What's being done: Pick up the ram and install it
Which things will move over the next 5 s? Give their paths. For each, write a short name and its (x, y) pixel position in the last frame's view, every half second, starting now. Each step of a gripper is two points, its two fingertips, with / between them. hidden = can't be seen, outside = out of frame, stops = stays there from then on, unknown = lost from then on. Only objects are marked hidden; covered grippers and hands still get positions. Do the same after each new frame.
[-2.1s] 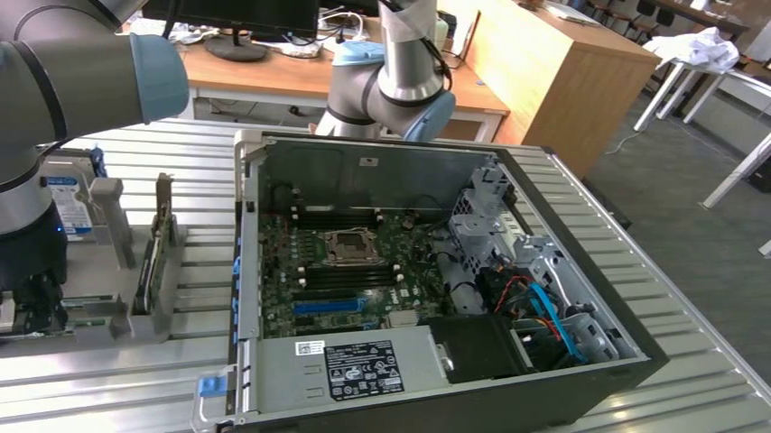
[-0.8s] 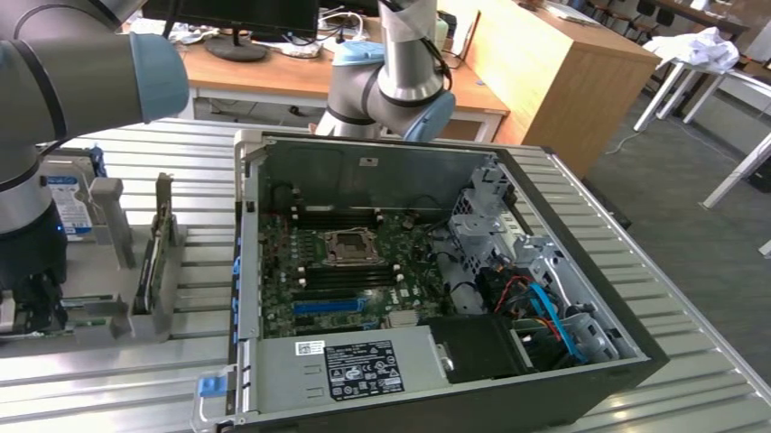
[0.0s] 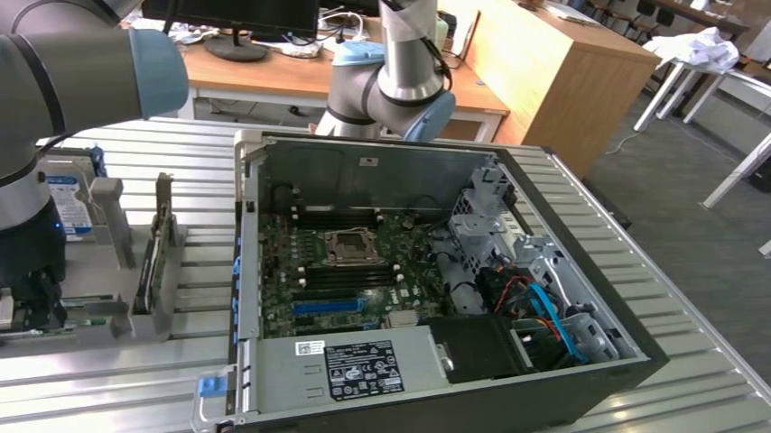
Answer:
green RAM stick: (43, 332) (43, 331) (41, 329) (40, 326) (39, 323) (37, 318) (34, 313) (31, 306) (27, 299) (24, 292) (20, 285)
black robot gripper: (47, 331)/(49, 325) (47, 330)/(49, 324) (46, 328)/(49, 322) (45, 325)/(48, 319) (44, 321)/(46, 315) (42, 317)/(45, 311) (40, 312)/(42, 306) (37, 305)/(40, 299) (34, 297)/(37, 291) (31, 290)/(34, 284) (28, 284)/(31, 278)

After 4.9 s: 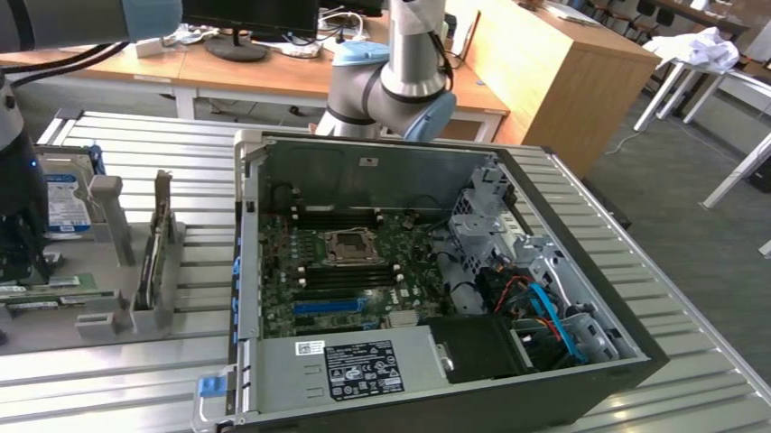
green RAM stick: (21, 286) (17, 279) (15, 272) (12, 266) (9, 260) (6, 254) (3, 247) (1, 239) (0, 231) (0, 223) (0, 216)
black robot gripper: (29, 285)/(31, 279) (27, 278)/(29, 272) (24, 272)/(27, 266) (22, 266)/(25, 260) (20, 260)/(23, 254) (17, 254)/(21, 248) (15, 247)/(19, 241) (12, 239)/(15, 233) (8, 232)/(12, 226) (5, 224)/(9, 218) (3, 217)/(6, 211)

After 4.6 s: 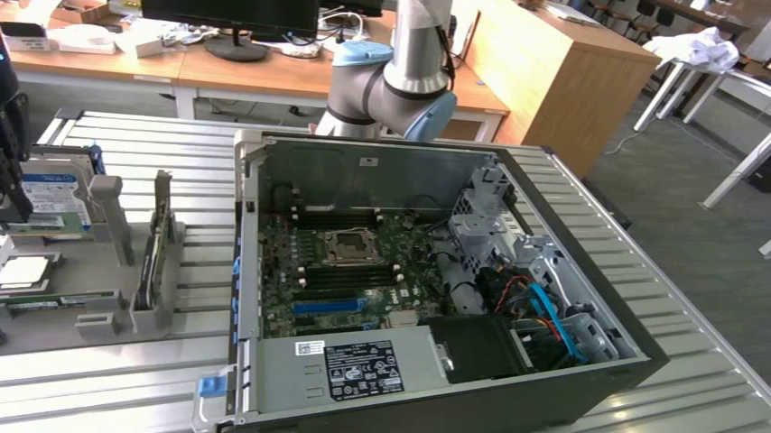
green RAM stick: (0, 221) (0, 214) (0, 207) (0, 203) (0, 200) (0, 200) (5, 200) (14, 201) (29, 202) (42, 202) (47, 202)
black robot gripper: (5, 223)/(8, 216) (2, 215)/(6, 209) (0, 208)/(4, 202) (0, 204)/(2, 198) (0, 201)/(1, 195) (9, 201)/(12, 195) (23, 201)/(26, 195) (39, 201)/(42, 195) (55, 202)/(59, 196) (69, 202)/(73, 196) (74, 202)/(78, 196)

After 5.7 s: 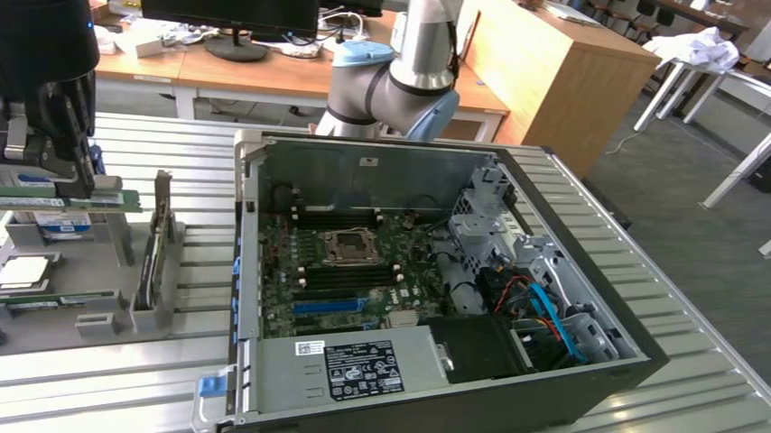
green RAM stick: (46, 198) (57, 199) (68, 199) (79, 199) (90, 200) (109, 200) (128, 200) (145, 200) (163, 200) (181, 200) (199, 201)
black robot gripper: (72, 198)/(76, 192) (83, 199)/(87, 193) (95, 199)/(98, 193) (106, 199)/(108, 193) (117, 200)/(119, 194) (134, 200)/(137, 194) (152, 200)/(154, 194) (171, 200)/(173, 194) (188, 201)/(189, 195) (206, 201)/(207, 195) (224, 201)/(225, 195)

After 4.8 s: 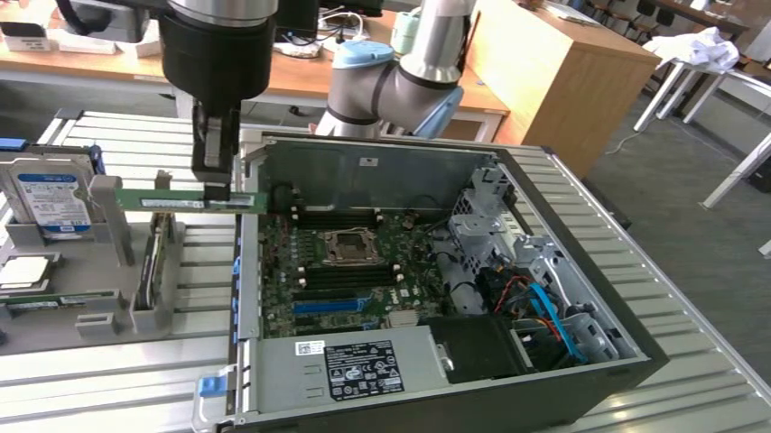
green RAM stick: (192, 201) (210, 201) (229, 202) (247, 202) (266, 202) (286, 202) (305, 202) (318, 203) (331, 203) (342, 203) (353, 203)
black robot gripper: (217, 201)/(218, 195) (236, 201)/(237, 195) (255, 201)/(255, 195) (274, 201)/(274, 195) (293, 201)/(293, 195) (313, 202)/(313, 196) (333, 202)/(333, 196) (346, 202)/(346, 196) (359, 202)/(359, 196) (371, 202)/(370, 196) (382, 202)/(381, 196)

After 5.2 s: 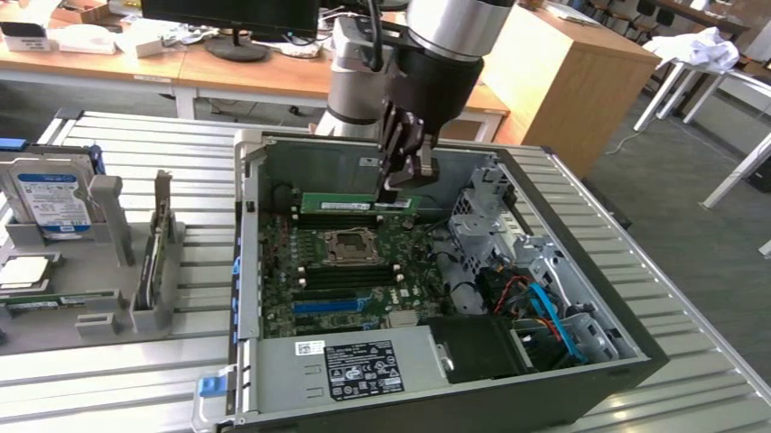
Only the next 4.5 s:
green RAM stick: (358, 203) (369, 203) (379, 203) (380, 202) (380, 201) (378, 198) (378, 195) stops
black robot gripper: (387, 202)/(385, 196) (398, 203)/(397, 197) (407, 203)/(406, 197) (409, 202)/(408, 196) (409, 201)/(407, 195) (407, 198)/(405, 192) (405, 195)/(403, 189) stops

